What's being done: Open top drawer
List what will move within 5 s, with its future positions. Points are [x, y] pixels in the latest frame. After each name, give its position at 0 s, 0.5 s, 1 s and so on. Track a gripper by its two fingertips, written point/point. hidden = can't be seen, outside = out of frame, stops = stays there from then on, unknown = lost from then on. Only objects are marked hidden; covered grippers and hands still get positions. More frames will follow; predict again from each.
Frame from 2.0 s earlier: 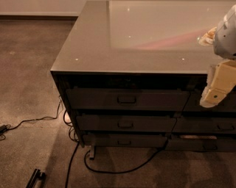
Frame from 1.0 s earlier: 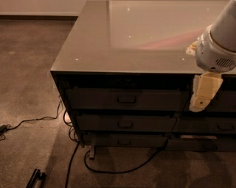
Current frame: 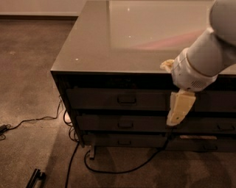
robot gripper: [170, 124]/[162, 66] [161, 123]/[154, 68] [152, 121]/[147, 69] [144, 122]/[141, 72] [142, 124]/[140, 78] [141, 125]/[141, 81] [136, 124]/[140, 81] [134, 122]/[138, 79] [135, 122]/[140, 81] [135, 121]/[141, 81] [136, 119]/[141, 80]

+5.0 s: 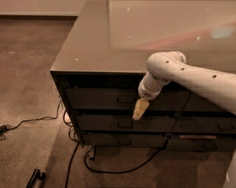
grey top drawer: [127, 98] [127, 98] [127, 100] [128, 107] [128, 116] [128, 113] stops
green chip bag: [122, 82] [122, 82] [122, 83] [123, 94] [124, 105] [124, 101] stops
robot gripper: [136, 119]/[141, 80] [135, 118]/[140, 83] [137, 115]/[139, 98] [140, 117]/[141, 107] [143, 130]/[145, 111] [144, 128]/[145, 114] [140, 136]/[144, 100] [140, 137]/[143, 99] [142, 140]/[143, 103] [146, 144]/[145, 109] [149, 143]/[149, 115]

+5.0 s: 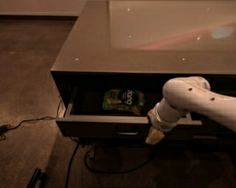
grey top drawer: [128, 113] [129, 120] [129, 121] [128, 116] [128, 114] [128, 113] [128, 113] [129, 119] [129, 130] stops
green chip bag: [124, 101] [123, 111] [123, 113] [123, 105] [124, 101] [124, 101] [124, 101] [124, 109] [124, 127] stops
robot gripper: [149, 143]/[149, 115] [154, 141]/[152, 129] [154, 144]/[153, 131] [154, 151]/[155, 118] [154, 156]/[154, 113] [152, 157]/[151, 113] [149, 153]/[149, 114] [150, 153]/[150, 126] [156, 167]/[154, 149] [157, 167]/[155, 149] [159, 168]/[157, 148]

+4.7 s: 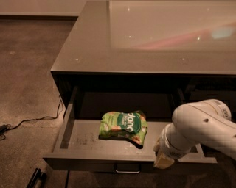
robot gripper: [157, 167]/[156, 150] [159, 169]/[158, 147] [161, 177]/[161, 139] [160, 183]/[161, 129] [157, 177]/[157, 122] [155, 171]/[155, 116] [154, 159]/[154, 119] [154, 146]/[154, 126] [155, 138]/[153, 132] [153, 144]/[152, 138] [154, 149]/[153, 143]

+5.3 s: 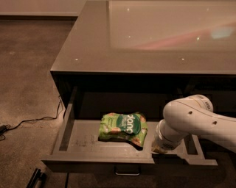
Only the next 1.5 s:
grey top drawer: [129, 132] [129, 132] [129, 135] [129, 141]
green chip bag: [123, 129] [123, 129] [123, 133] [123, 140]
robot gripper: [155, 152]/[153, 146] [154, 152]/[153, 146] [155, 159]/[154, 140] [155, 169]/[156, 130]

